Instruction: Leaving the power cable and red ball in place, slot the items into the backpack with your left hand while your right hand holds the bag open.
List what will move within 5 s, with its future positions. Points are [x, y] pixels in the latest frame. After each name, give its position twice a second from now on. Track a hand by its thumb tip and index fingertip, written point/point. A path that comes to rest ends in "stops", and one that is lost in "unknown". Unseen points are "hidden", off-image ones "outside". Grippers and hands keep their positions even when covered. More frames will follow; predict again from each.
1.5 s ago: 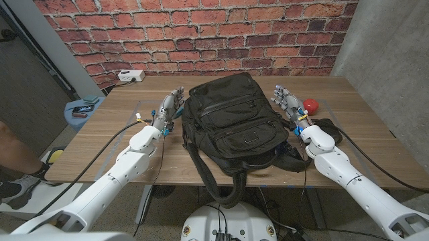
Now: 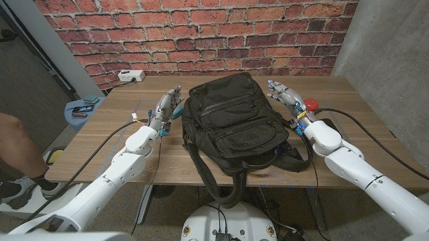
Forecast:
right robot hand: [267, 94]/[268, 81] [268, 94]/[268, 82] [267, 89]/[267, 83] [265, 92]/[267, 85] [265, 95]/[266, 86] [265, 100]/[267, 90] [265, 105]/[268, 93] [266, 110]/[269, 96] [267, 114]/[270, 98] [266, 118]/[271, 102] [267, 122]/[271, 105]

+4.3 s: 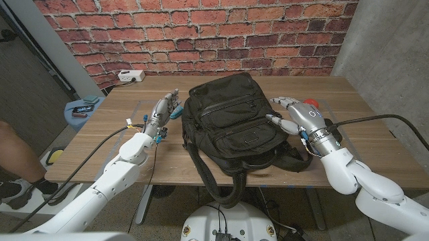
right robot hand: [266, 116]/[270, 100] [267, 120]/[271, 104] [270, 123]/[273, 107] [275, 128]/[277, 110] [279, 134]/[281, 115] [283, 139]/[283, 119] [286, 142]/[285, 123] [287, 144]/[285, 125] [283, 143]/[282, 126] [281, 142]/[278, 127] [279, 140]/[276, 129]

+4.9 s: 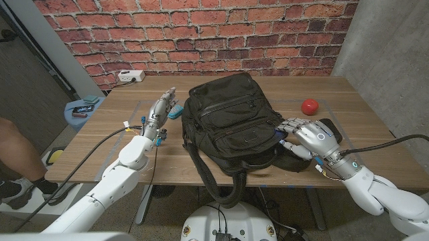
left robot hand: [177, 100]/[174, 88] [178, 101]/[175, 88] [177, 102]/[175, 90] [177, 103]/[175, 90] [176, 102]/[173, 89] [174, 102]/[171, 89] [172, 102]/[170, 89] [168, 104]/[168, 92] [164, 105]/[165, 95] [160, 101]/[161, 96] [162, 98]/[157, 95]
right robot hand: [280, 141]/[276, 129] [278, 139]/[274, 131] [276, 137]/[273, 132] [274, 133]/[271, 128] [273, 127]/[269, 123] [271, 122]/[266, 118] [269, 117]/[264, 113] [265, 112]/[260, 109] [261, 107]/[257, 105] [258, 103]/[253, 101] [256, 101]/[252, 98]

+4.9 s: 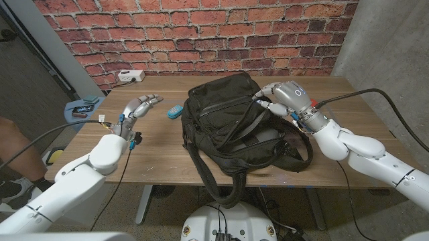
left robot hand: [162, 98]/[158, 95] [161, 98]/[153, 93] [160, 97]/[151, 91] [161, 98]/[150, 90] [162, 98]/[151, 90] [164, 98]/[152, 89] [166, 97]/[154, 89] [168, 98]/[155, 91] [169, 100]/[156, 93] [173, 101]/[161, 95] [178, 103]/[165, 97]
right robot hand: [257, 101]/[252, 98] [255, 99]/[251, 96] [255, 96]/[250, 93] [254, 93]/[249, 90] [252, 91]/[247, 88] [249, 89]/[244, 86] [248, 87]/[243, 84] [247, 84]/[243, 82] [246, 82]/[241, 79] [245, 80]/[241, 77] [245, 78]/[240, 74]

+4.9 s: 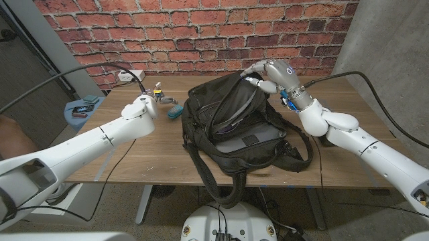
left robot hand: [178, 102]/[165, 96] [179, 104]/[167, 99] [181, 106]/[169, 101] [182, 107]/[170, 104] [183, 107]/[171, 106] stops
right robot hand: [245, 78]/[241, 75] [244, 75]/[239, 72] [243, 72]/[238, 69] [242, 70]/[237, 67] [241, 68]/[236, 65] [239, 67]/[235, 64] [238, 67]/[233, 64] stops

